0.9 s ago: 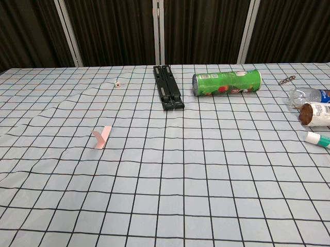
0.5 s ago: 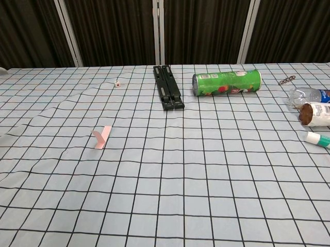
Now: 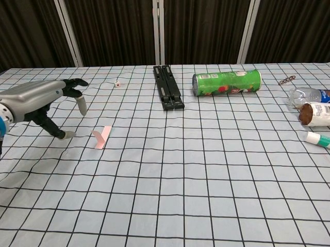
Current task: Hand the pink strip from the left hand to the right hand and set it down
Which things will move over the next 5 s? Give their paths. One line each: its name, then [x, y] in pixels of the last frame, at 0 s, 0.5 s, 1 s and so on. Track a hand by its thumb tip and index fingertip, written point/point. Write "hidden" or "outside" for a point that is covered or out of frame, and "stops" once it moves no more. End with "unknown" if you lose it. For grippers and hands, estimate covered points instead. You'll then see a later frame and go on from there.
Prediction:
pink paper strip: [98, 136] [98, 136] [100, 137] [101, 132] [127, 94] [160, 59] [182, 46] [189, 48] [194, 54] [199, 62] [201, 66]
pink and blue paper strip: [103, 137] [103, 137] [103, 137] [105, 135] [135, 103] [165, 78] [187, 65] [192, 67] [198, 74] [203, 80] [205, 84]
left robot hand: [75, 134]/[84, 114] [91, 137]/[97, 127] [97, 133]/[100, 130] [100, 126]/[101, 125] [126, 85]/[128, 84] [160, 47]/[162, 47] [182, 33]/[184, 34] [189, 34]/[190, 35] [194, 42]/[196, 42] [198, 50]/[199, 51] [200, 55]/[202, 55]
right robot hand: outside outside outside outside [329, 92]/[319, 58] [269, 97]/[258, 66] [222, 90]/[221, 70] [211, 85]/[210, 71] [212, 85]/[213, 75] [214, 87]/[216, 80] [214, 89]/[216, 85]

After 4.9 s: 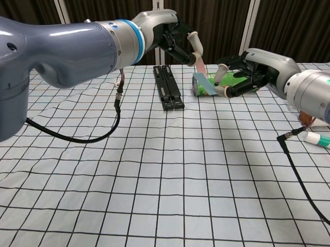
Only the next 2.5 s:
pink paper strip: [201, 66] [204, 66] [205, 64] [203, 57] [170, 44] [82, 69]
pink and blue paper strip: [205, 84] [206, 84] [209, 87] [214, 92] [222, 112] [230, 151]
left robot hand: [200, 55]/[201, 55] [204, 55]/[206, 55] [204, 51]/[206, 51] [202, 44]/[203, 43] [164, 33]/[165, 29] [64, 70]/[64, 52]
right robot hand: [214, 89]/[216, 84] [213, 90]/[214, 85] [215, 94]/[217, 90] [218, 100]/[220, 96] [227, 111]/[227, 101] [238, 122]/[233, 86]

